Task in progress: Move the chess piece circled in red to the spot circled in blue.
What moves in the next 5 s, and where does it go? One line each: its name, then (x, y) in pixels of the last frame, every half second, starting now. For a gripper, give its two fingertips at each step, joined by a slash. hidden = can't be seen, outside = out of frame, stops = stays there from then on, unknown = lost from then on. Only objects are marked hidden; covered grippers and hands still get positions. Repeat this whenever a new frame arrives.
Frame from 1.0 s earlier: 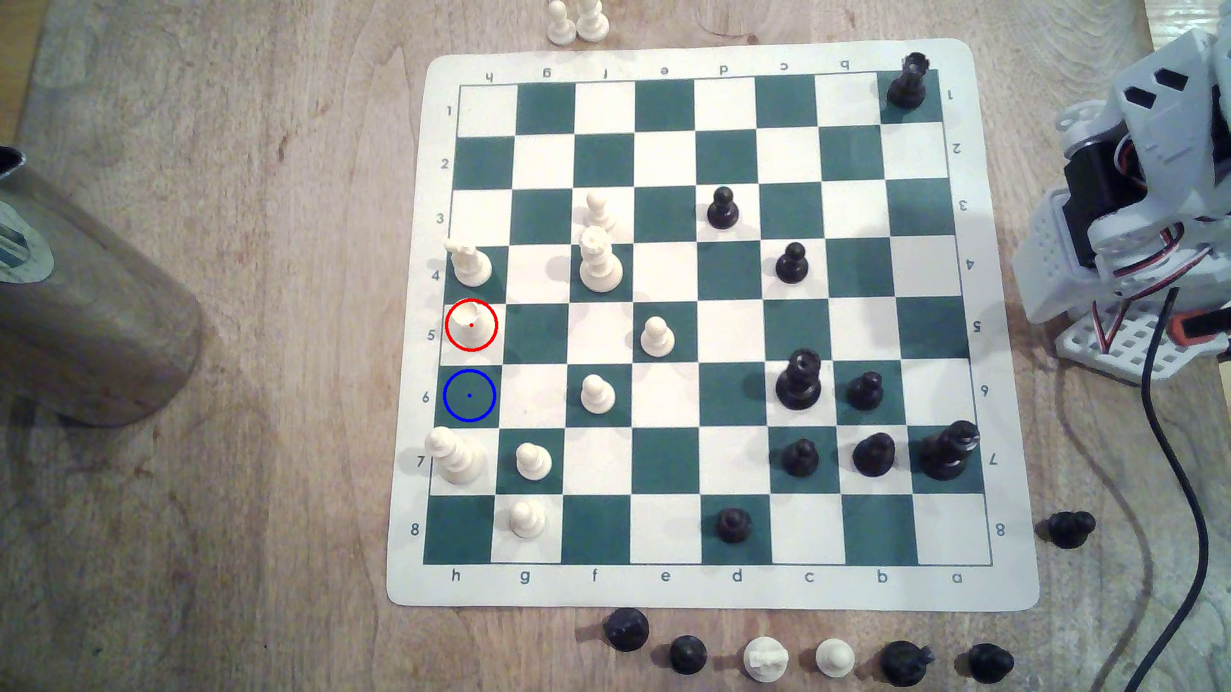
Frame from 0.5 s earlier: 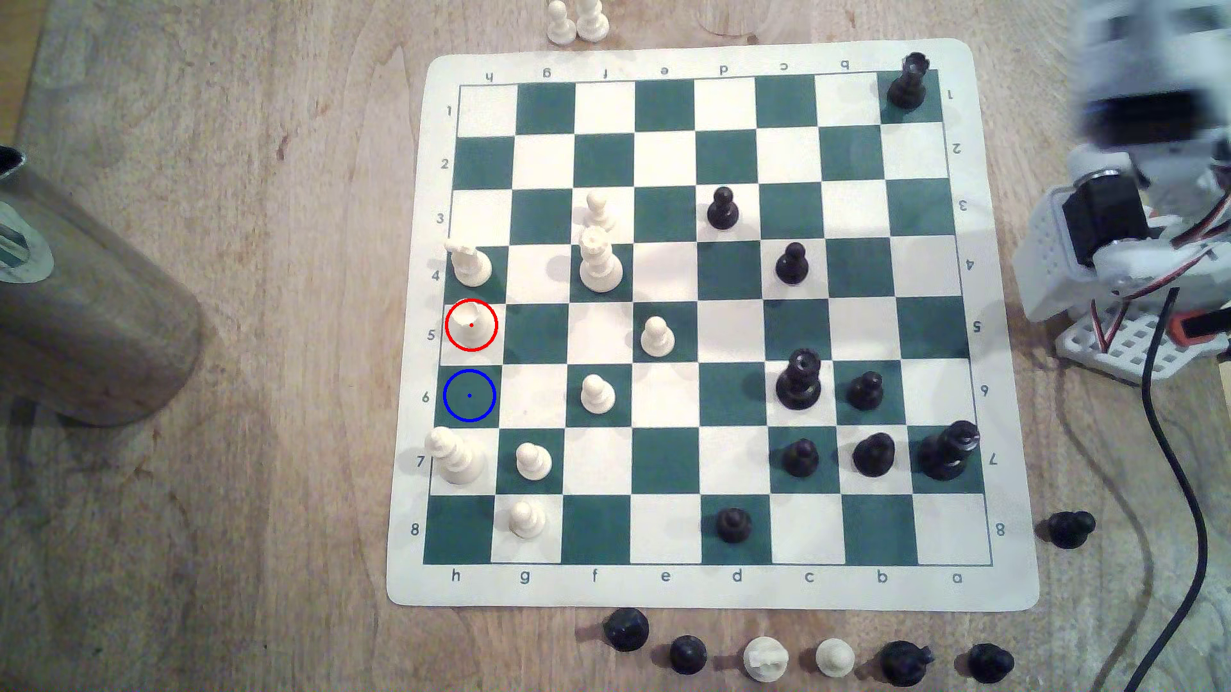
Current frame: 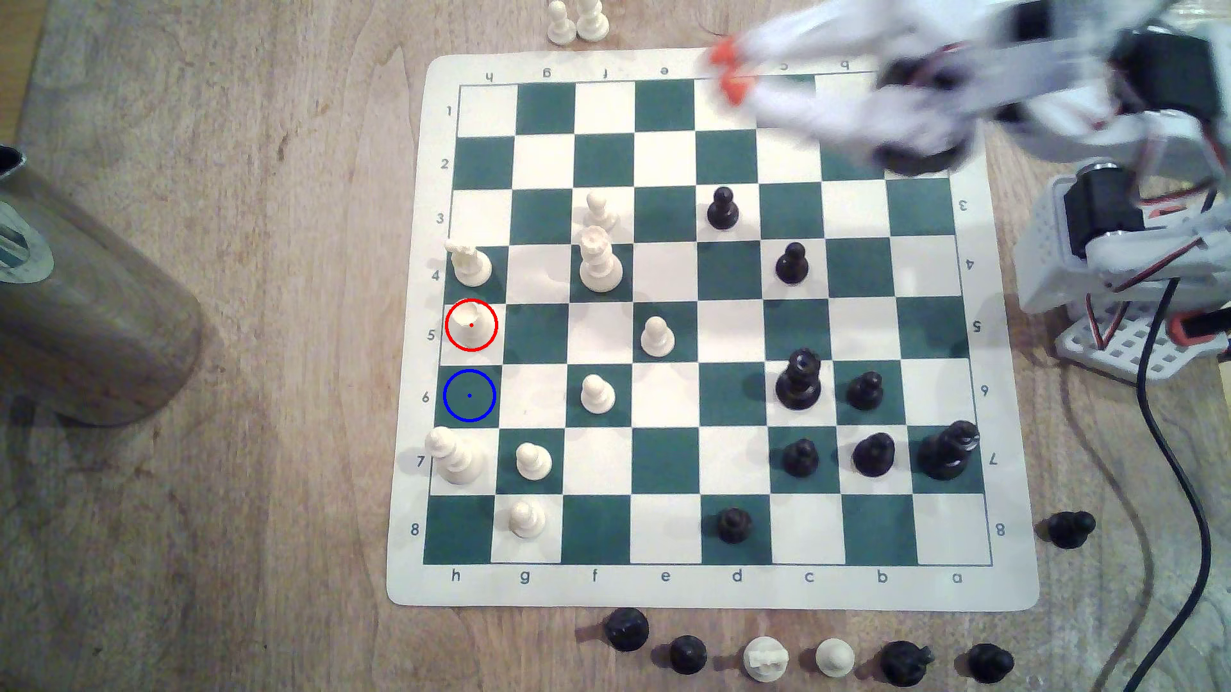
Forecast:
white pawn: (469, 325) (469, 325) (469, 325) (469, 325) (469, 325) (469, 325) (469, 325) (469, 325) (466, 327) (465, 367) (468, 394)
gripper: (687, 116)/(687, 116) (499, 240)/(499, 214) (456, 284)/(467, 246) (451, 329)/(462, 291) (451, 318)/(462, 282) (451, 318)/(460, 288) (461, 334)/(470, 303) (467, 335)/(470, 323) (458, 340)/(461, 329) (435, 384)/(436, 371) (459, 403)/(459, 391)

